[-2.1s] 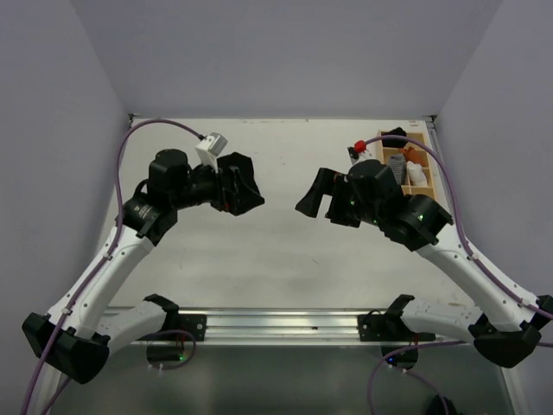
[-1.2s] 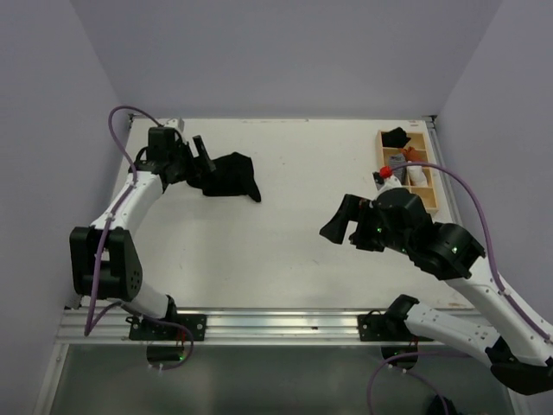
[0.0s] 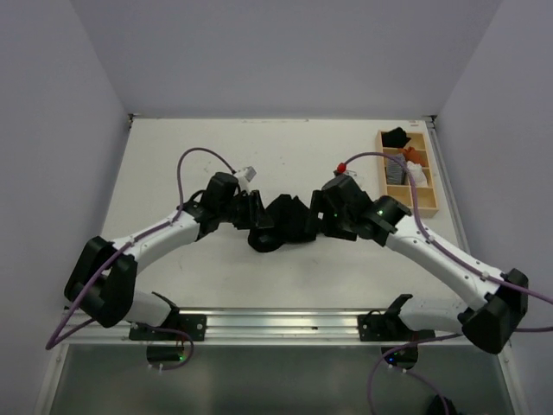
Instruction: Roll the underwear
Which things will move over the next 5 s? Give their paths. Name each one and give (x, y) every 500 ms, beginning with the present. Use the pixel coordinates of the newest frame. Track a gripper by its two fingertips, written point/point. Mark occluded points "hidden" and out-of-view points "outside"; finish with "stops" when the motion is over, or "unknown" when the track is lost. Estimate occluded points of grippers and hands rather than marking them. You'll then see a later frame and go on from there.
black underwear: (284, 224) (285, 230) (285, 230) (284, 229) (280, 225) (276, 218) (275, 218) (273, 206) (276, 161) (282, 168) (284, 190)
robot's left gripper: (264, 224)/(272, 223) (243, 221)/(259, 219) (235, 233)/(250, 232) (242, 238)/(243, 238) (241, 238)/(241, 238) (239, 237)/(239, 237) (237, 239)/(237, 239) (235, 238)/(235, 238) (226, 151)/(226, 151) (232, 162)/(232, 162) (239, 172)/(239, 172)
robot's right gripper: (307, 227)/(332, 231) (311, 241)/(323, 245) (315, 251)/(332, 252) (322, 242)/(329, 241) (307, 184)/(316, 182) (300, 219)/(311, 217) (296, 227)/(309, 224) (304, 223)/(304, 223) (323, 143)/(323, 143) (331, 163)/(331, 163) (327, 164)/(327, 164)

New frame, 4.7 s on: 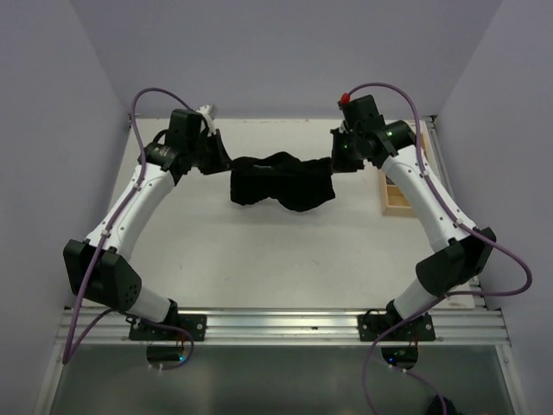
black underwear: (283, 182) (284, 195) (290, 226) stops
robot's left gripper: (234, 167)/(234, 167) (236, 195)/(237, 195) (235, 232)/(247, 231) (259, 224)/(274, 228) (270, 225)/(286, 232) (270, 227)/(275, 229) (249, 235)/(253, 236) (233, 243)/(249, 248) (228, 242)/(247, 241) (227, 255)/(244, 253) (239, 249)/(239, 249)
robot's right gripper: (332, 169)/(332, 169) (332, 199)/(332, 199) (331, 251)/(331, 251) (333, 254)/(333, 254) stops

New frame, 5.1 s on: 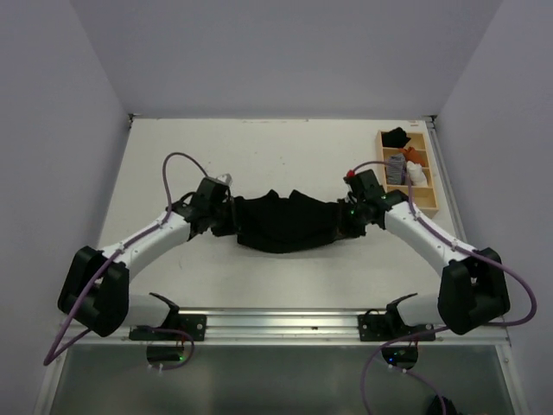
black underwear: (288, 222) (289, 189) (290, 227) (291, 259) (289, 250) (287, 243) stops
robot's left gripper: (241, 231)/(241, 231) (235, 151)/(235, 151) (236, 220)/(236, 220) (233, 248)/(233, 248) (235, 230)/(237, 228) (229, 195)/(239, 187) (216, 217)/(230, 212) (225, 214)/(236, 211) (244, 197)/(244, 197) (221, 207)/(233, 206) (234, 218)/(235, 218)
robot's right gripper: (333, 237)/(333, 237) (342, 173)/(342, 173) (346, 231)/(346, 231) (340, 245)/(340, 245) (330, 226)/(331, 227) (317, 183)/(325, 188) (332, 218)/(343, 222) (345, 244)/(355, 247) (343, 247)/(353, 250) (345, 239)/(358, 242) (344, 248)/(349, 249)

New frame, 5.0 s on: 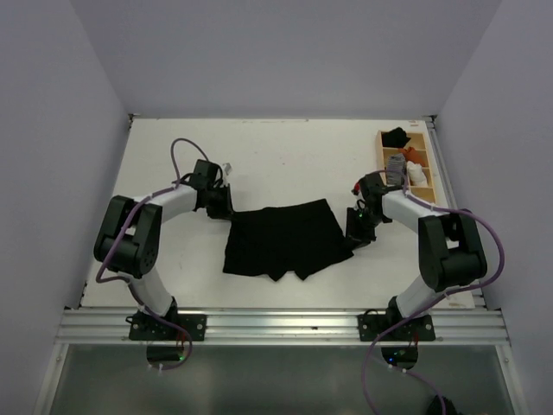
black underwear: (286, 241) (283, 237) (284, 240) (284, 240) (289, 240) (290, 241) (312, 245) (324, 254) (310, 250) (306, 248) (304, 245)
robot's left gripper: (234, 218)/(235, 218) (241, 188)/(251, 189) (262, 199)/(278, 203) (309, 257)/(326, 265) (326, 273)/(341, 282) (331, 285)/(338, 289) (355, 287)/(355, 287) (338, 294)/(338, 294) (310, 260)/(310, 260) (285, 254)/(285, 254) (274, 254)/(274, 254)
robot's right gripper: (344, 248)/(349, 249) (331, 273)/(335, 275) (340, 231)/(350, 236) (332, 228)/(341, 231) (342, 231)/(342, 231) (343, 234)/(343, 234) (370, 234)/(370, 234) (383, 244)/(383, 244) (359, 224)/(359, 224) (337, 210)/(337, 210) (322, 207)/(322, 207)

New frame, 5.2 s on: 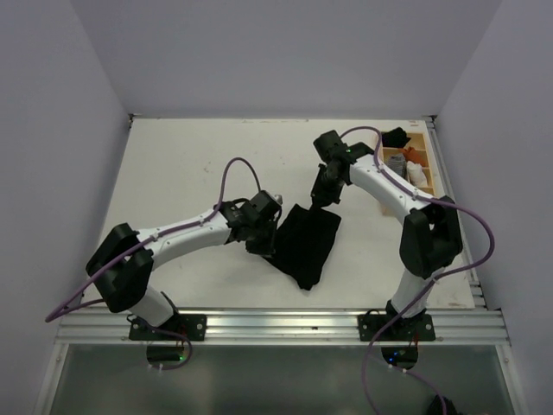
black underwear: (303, 244) (302, 238) (300, 237) (300, 237) (300, 237) (300, 237) (305, 237) (315, 239) stops
robot's left gripper: (272, 255)/(272, 255) (263, 255)/(267, 256) (249, 241)/(261, 242) (261, 235)/(269, 236) (256, 250)/(261, 251) (271, 199)/(280, 199) (271, 201)/(280, 201) (264, 198)/(273, 198) (275, 206)/(282, 205) (282, 211)/(288, 211) (286, 212)/(286, 212)
robot's right gripper: (315, 206)/(315, 206) (305, 199)/(306, 200) (295, 187)/(302, 189) (303, 237)/(309, 238) (316, 275)/(321, 276) (312, 264)/(325, 267) (314, 272)/(317, 273) (345, 263)/(358, 265) (304, 243)/(316, 243) (288, 257)/(298, 256) (290, 265)/(290, 265)

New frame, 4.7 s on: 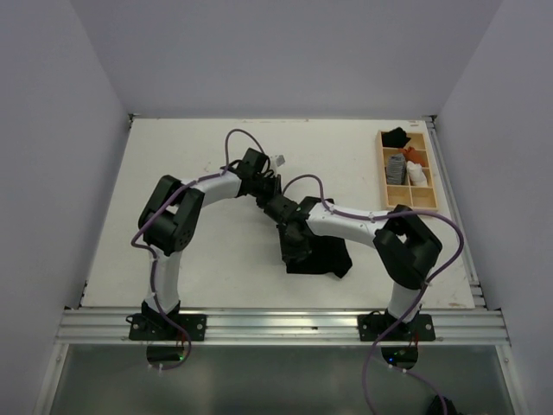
robot's left gripper: (286, 211)/(286, 211) (286, 213)/(286, 213) (284, 214)/(285, 214) (276, 204)/(284, 204) (299, 210)/(305, 211) (291, 214)/(299, 215) (291, 219)/(291, 219) (285, 220)/(287, 221) (276, 221)/(286, 222) (287, 218)/(295, 219) (278, 236)/(285, 237)
robot's right gripper: (287, 262)/(293, 262) (295, 271)/(295, 271) (290, 271)/(293, 271) (299, 248)/(305, 248) (330, 234)/(330, 234) (328, 228)/(328, 228) (329, 225)/(330, 225) (328, 226)/(330, 227) (325, 220)/(328, 221) (315, 214)/(318, 215) (314, 219)/(317, 220)

